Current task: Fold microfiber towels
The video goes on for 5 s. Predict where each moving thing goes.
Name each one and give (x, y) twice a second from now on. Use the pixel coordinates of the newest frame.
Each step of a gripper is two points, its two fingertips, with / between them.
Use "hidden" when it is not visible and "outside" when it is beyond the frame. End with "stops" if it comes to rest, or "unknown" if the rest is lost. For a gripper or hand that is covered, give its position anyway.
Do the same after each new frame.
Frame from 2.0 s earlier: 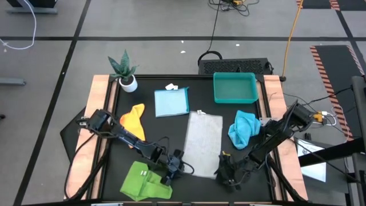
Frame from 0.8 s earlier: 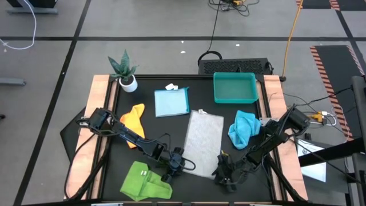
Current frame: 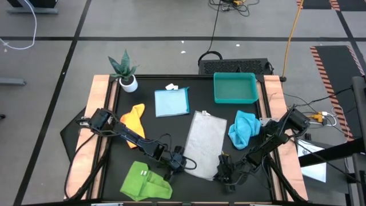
white microfiber towel: (205, 146) (205, 146) (204, 149) (203, 152) (202, 154) (202, 153) (202, 153) (203, 152) (204, 151) stops
left gripper: (183, 171)/(184, 169) (182, 170)/(183, 168) (183, 161)/(184, 159) (184, 152)/(185, 150) (185, 144)/(186, 142) (185, 141)/(187, 138) (187, 144)/(190, 136) (187, 144)/(189, 137) (187, 138)/(188, 135) (186, 136)/(189, 130) (184, 145)/(189, 134)
right gripper: (214, 179)/(213, 177) (214, 179)/(214, 176) (216, 168)/(216, 166) (219, 157)/(218, 155) (220, 147)/(219, 145) (219, 142)/(218, 138) (219, 144)/(218, 138) (219, 143)/(218, 139) (219, 140)/(218, 138) (219, 138)/(218, 136) (218, 142)/(217, 139)

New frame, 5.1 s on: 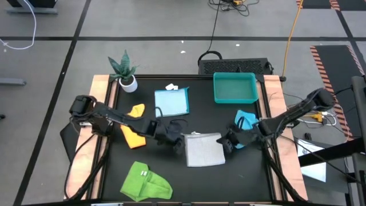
white microfiber towel: (205, 150) (205, 150) (205, 150) (205, 150) (201, 147) (198, 145) (191, 135) (179, 116) (173, 107) (172, 104) (170, 101)
left gripper: (184, 147)/(188, 136) (185, 145)/(189, 137) (187, 143)/(189, 138) (188, 141)/(189, 139) (188, 141)/(189, 139) (188, 140)/(189, 139) (183, 134)/(184, 132) (172, 118)/(173, 116) (165, 109)/(167, 107) (163, 104)/(164, 102) (160, 99)/(162, 97)
right gripper: (218, 142)/(217, 140) (217, 142)/(216, 139) (217, 141)/(216, 139) (216, 141)/(215, 138) (213, 140)/(212, 138) (210, 139)/(209, 137) (204, 131)/(203, 129) (191, 112)/(190, 110) (186, 102)/(185, 100) (184, 98)/(183, 96) (183, 94)/(182, 91)

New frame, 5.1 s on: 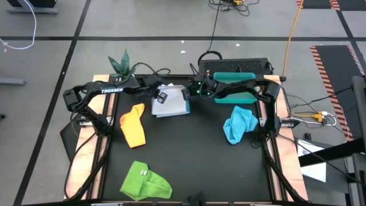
left gripper: (160, 98)/(161, 96) (158, 98)/(162, 93) (160, 109)/(165, 102) (159, 112)/(161, 108) (159, 112)/(161, 109) (159, 113)/(160, 110) stops
right gripper: (183, 93)/(182, 90) (186, 90)/(185, 86) (188, 90)/(186, 85) (188, 105)/(189, 97) (189, 106)/(189, 99) (189, 107)/(190, 101) (189, 108)/(190, 103) stops

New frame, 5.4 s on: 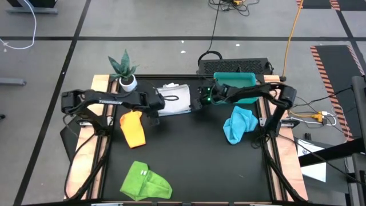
left gripper: (158, 116)/(161, 113) (158, 104)/(164, 98) (159, 105)/(164, 101) (159, 103)/(164, 99) (160, 110)/(165, 105) (163, 116)/(166, 111) (164, 116)/(168, 111) (165, 117)/(170, 112) (179, 124)/(183, 119) (192, 131)/(196, 125) (201, 135)/(204, 129)
right gripper: (190, 107)/(190, 105) (185, 104)/(185, 102) (187, 108)/(188, 106) (186, 105)/(187, 103) (184, 96)/(184, 94) (191, 98)/(190, 96) (202, 107)/(201, 104) (214, 116)/(213, 112) (222, 118)/(220, 115) (229, 121)/(228, 118) (231, 124)/(230, 121)

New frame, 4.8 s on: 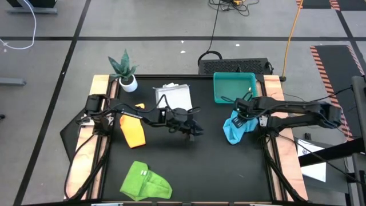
bright blue microfiber towel: (240, 125) (235, 127) (231, 130) (227, 133) (226, 133) (224, 133) (207, 135) (202, 136) (202, 136) (201, 136) (199, 136)
left gripper: (201, 135)/(204, 129) (202, 134)/(205, 128) (204, 134)/(206, 126) (205, 133)/(206, 124) (204, 130)/(205, 127) (201, 129)/(202, 127) (178, 139)/(179, 137) (172, 141)/(173, 139) (171, 140)/(172, 139) (170, 140)/(171, 138) (167, 138)/(168, 136)
right gripper: (234, 123)/(232, 120) (228, 125)/(226, 123) (222, 128)/(220, 126) (216, 130)/(214, 128) stops

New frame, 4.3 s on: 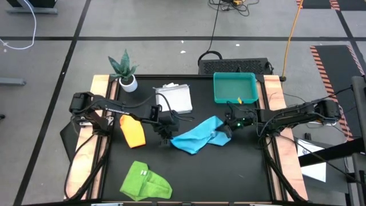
bright blue microfiber towel: (202, 136) (200, 136) (197, 136) (194, 137) (194, 137) (194, 138) (195, 139) (198, 140) stops
left gripper: (171, 140)/(172, 138) (168, 138)/(169, 137) (165, 137)/(166, 135) (162, 135)/(164, 133) (162, 135)/(164, 133) (163, 135)/(164, 133) (164, 136)/(166, 134) (171, 146)/(173, 144) (176, 156)/(179, 150) (174, 153)/(178, 146) (173, 151)/(177, 144)
right gripper: (216, 130)/(216, 128) (216, 130)/(215, 126) (215, 130)/(213, 125) (214, 130)/(212, 124) (211, 134)/(208, 129) (208, 135)/(205, 131) (207, 130)/(206, 128) (220, 137)/(219, 135) (228, 142)/(227, 138) (229, 145)/(227, 137) (230, 146)/(227, 137)

